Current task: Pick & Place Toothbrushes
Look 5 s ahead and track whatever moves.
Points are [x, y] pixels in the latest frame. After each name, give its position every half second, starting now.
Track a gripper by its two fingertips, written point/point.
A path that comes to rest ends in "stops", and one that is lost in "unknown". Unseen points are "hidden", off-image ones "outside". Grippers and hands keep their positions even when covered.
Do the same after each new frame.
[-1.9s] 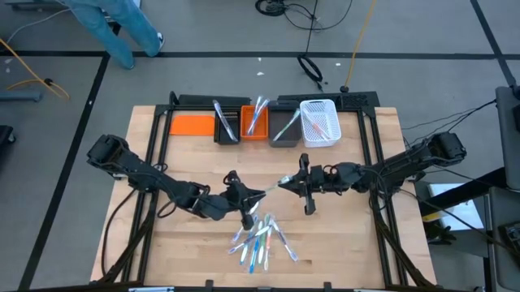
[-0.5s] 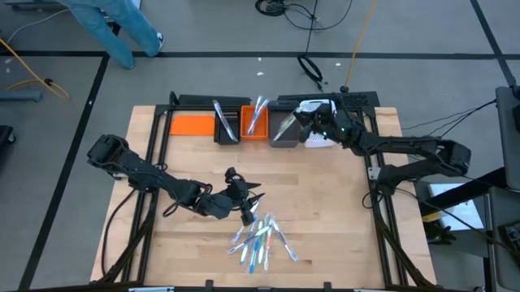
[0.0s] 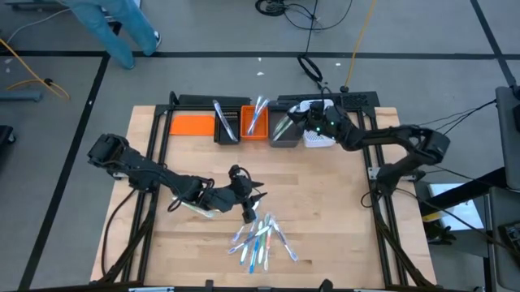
robot's right gripper: [288, 112]/[288, 112] [284, 118]/[284, 118] [281, 120]/[283, 119] [284, 117]/[289, 113] [289, 108]/[295, 104] [292, 98]/[297, 94] [279, 140]/[281, 133] [279, 187]/[279, 179] [284, 216]/[284, 206] [291, 227]/[292, 217] [287, 241]/[288, 231]

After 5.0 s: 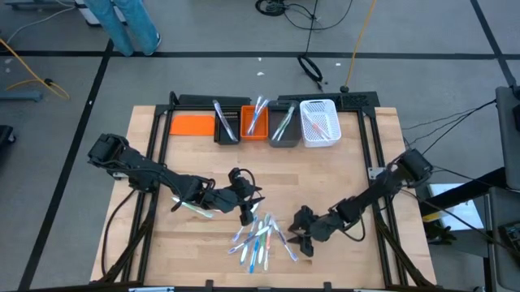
purple toothbrush: [284, 239] [284, 239] [286, 240] [287, 240] [284, 233] [281, 227] [279, 224] [277, 226] [275, 228] [273, 228] [267, 226]
robot's left gripper: [262, 189]/[265, 197] [261, 189]/[263, 197] [261, 189]/[263, 197] [261, 189]/[263, 197] [265, 211]/[264, 221] [268, 217]/[267, 226] [279, 220]/[278, 226] [278, 222]/[276, 229] [280, 221]/[278, 228] [278, 225]/[278, 225] [272, 223]/[272, 223]
robot's right gripper: [287, 241]/[288, 231] [289, 250]/[289, 240] [291, 251]/[291, 247] [293, 248]/[293, 248] [292, 239]/[292, 239] [287, 232]/[287, 232] [284, 232]/[284, 232] [282, 231]/[282, 231] [282, 230]/[282, 230] [282, 231]/[282, 231] [279, 225]/[279, 223]

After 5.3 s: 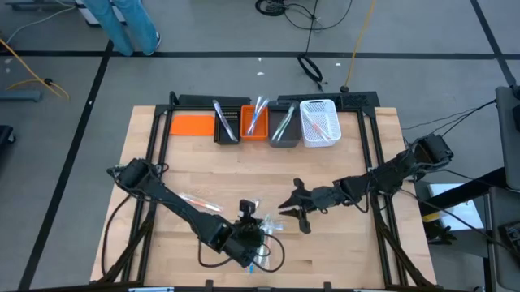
purple toothbrush: [260, 224] [250, 192] [239, 161] [231, 136] [225, 125] [220, 118] [219, 116] [220, 117] [221, 119] [228, 119] [229, 119]
robot's left gripper: [263, 221]/[263, 221] [250, 189]/[250, 189] [239, 159]/[239, 159] [234, 140]/[234, 140] [228, 124]/[229, 125] [223, 115]/[223, 115] [223, 114]/[224, 114] [223, 114]/[224, 114] [221, 116]/[225, 115] [218, 119]/[224, 118] [224, 120]/[230, 121]

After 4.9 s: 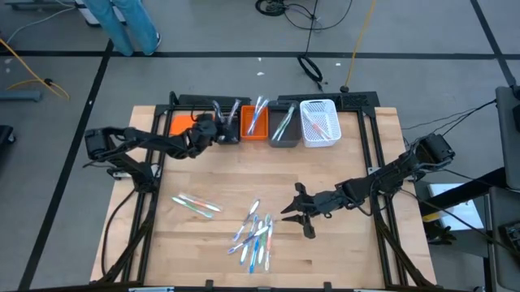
orange toothbrush: [200, 202] [200, 202] [200, 202] [200, 202] [200, 202] hidden hidden [236, 200] [244, 194] [249, 192] [252, 191]
green toothbrush: [193, 208] [193, 208] [193, 208] [193, 208] [193, 210] [196, 224] [199, 234] stops
robot's left gripper: [222, 120]/[228, 120] [237, 143]/[241, 147] [227, 189]/[228, 196] [218, 202]/[218, 209] [210, 203]/[211, 211] [211, 207]/[211, 208] [224, 200]/[224, 201] [244, 197]/[244, 198] [259, 191]/[260, 192] [271, 185]/[271, 185] [273, 184]/[273, 184]
robot's right gripper: [282, 219]/[281, 214] [282, 219]/[281, 214] [282, 219]/[281, 214] [282, 219]/[281, 214] [282, 219]/[281, 214] [282, 219]/[281, 214] [282, 219]/[281, 213] [279, 217]/[279, 211] [278, 220]/[277, 214] [282, 220]/[282, 215] [273, 223]/[273, 220]

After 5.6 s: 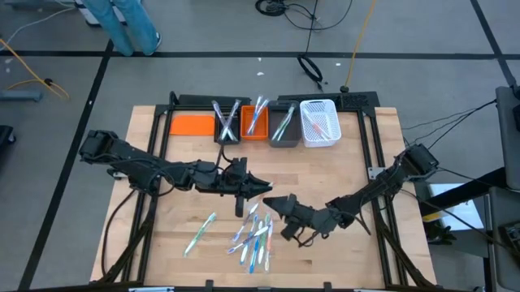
orange toothbrush: [256, 189] [257, 188] [258, 188] [261, 187] [266, 186] [273, 183] [282, 164] [292, 144] [303, 123] [316, 107] [316, 109]
robot's left gripper: [272, 187]/[272, 188] [272, 187]/[272, 187] [272, 186]/[272, 187] [272, 181]/[272, 183] [272, 180]/[272, 183] [270, 169]/[271, 173] [268, 177]/[268, 181] [267, 184]/[267, 188] stops
robot's right gripper: [264, 201]/[264, 200] [262, 200]/[261, 198] [258, 196]/[258, 194] [258, 188]/[258, 188] [261, 192]/[261, 192] [265, 188]/[265, 188] [279, 166]/[279, 166] [290, 144]/[290, 144] [300, 117]/[300, 117] [317, 105]/[317, 105] [317, 106]/[317, 106]

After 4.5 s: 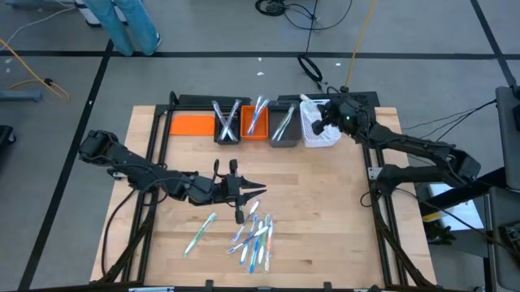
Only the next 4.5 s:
orange toothbrush: [316, 107] [316, 109] [316, 112] [315, 116] [315, 119] [315, 122] stops
robot's right gripper: [317, 105]/[317, 105] [317, 106]/[317, 106] [318, 109]/[318, 109] [319, 112]/[319, 112] [317, 113]/[320, 112] [306, 116]/[311, 114] [292, 135]/[295, 130] [284, 165]/[284, 158] [285, 199]/[283, 190] [286, 217]/[284, 207]

